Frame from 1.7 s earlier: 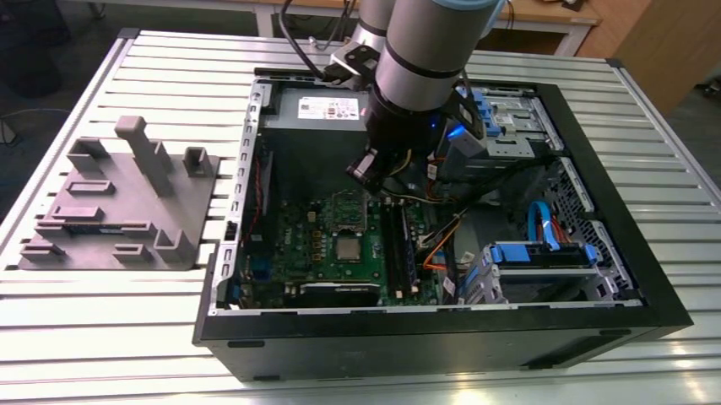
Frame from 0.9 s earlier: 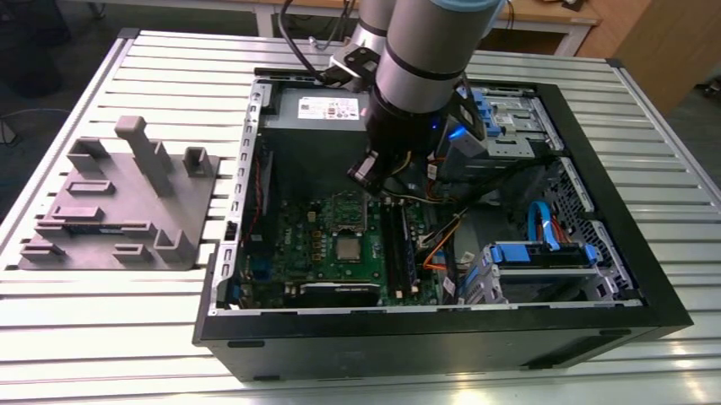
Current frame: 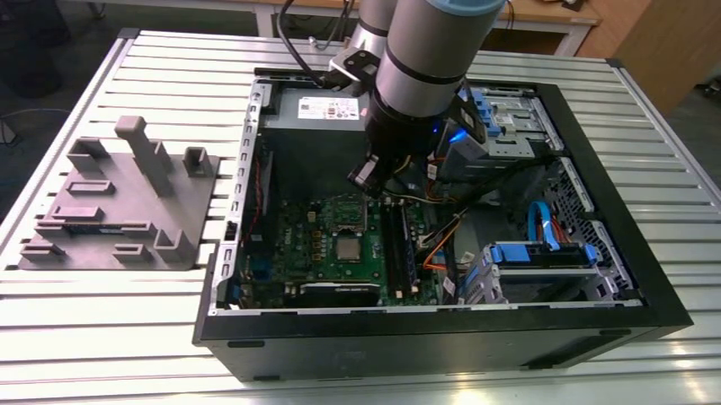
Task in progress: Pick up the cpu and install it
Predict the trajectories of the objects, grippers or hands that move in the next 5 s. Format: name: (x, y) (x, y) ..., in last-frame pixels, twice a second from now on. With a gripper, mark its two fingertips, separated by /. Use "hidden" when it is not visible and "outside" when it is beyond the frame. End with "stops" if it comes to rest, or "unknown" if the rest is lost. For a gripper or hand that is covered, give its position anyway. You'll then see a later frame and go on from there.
metal CPU socket cover: (348, 213) (348, 213) (348, 214) (348, 214) (348, 215) (348, 216) (348, 217) (348, 217) (348, 218) (348, 220) (348, 237)
gripper: (375, 195)/(375, 196) (375, 196)/(375, 196) (375, 197)/(375, 197) (375, 199)/(375, 199) (375, 202)/(375, 202) (376, 204)/(375, 204) (376, 206)/(376, 206) (376, 207)/(376, 208) stops

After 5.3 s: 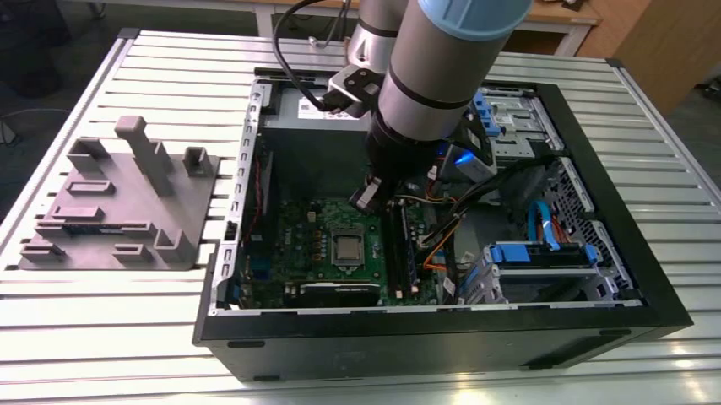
gripper: (377, 214)/(376, 214) (377, 215)/(377, 215) (377, 215)/(377, 215) (377, 215)/(377, 215) (377, 215)/(377, 215) (377, 210)/(377, 210) (382, 204)/(382, 205) (385, 203)/(385, 203) stops

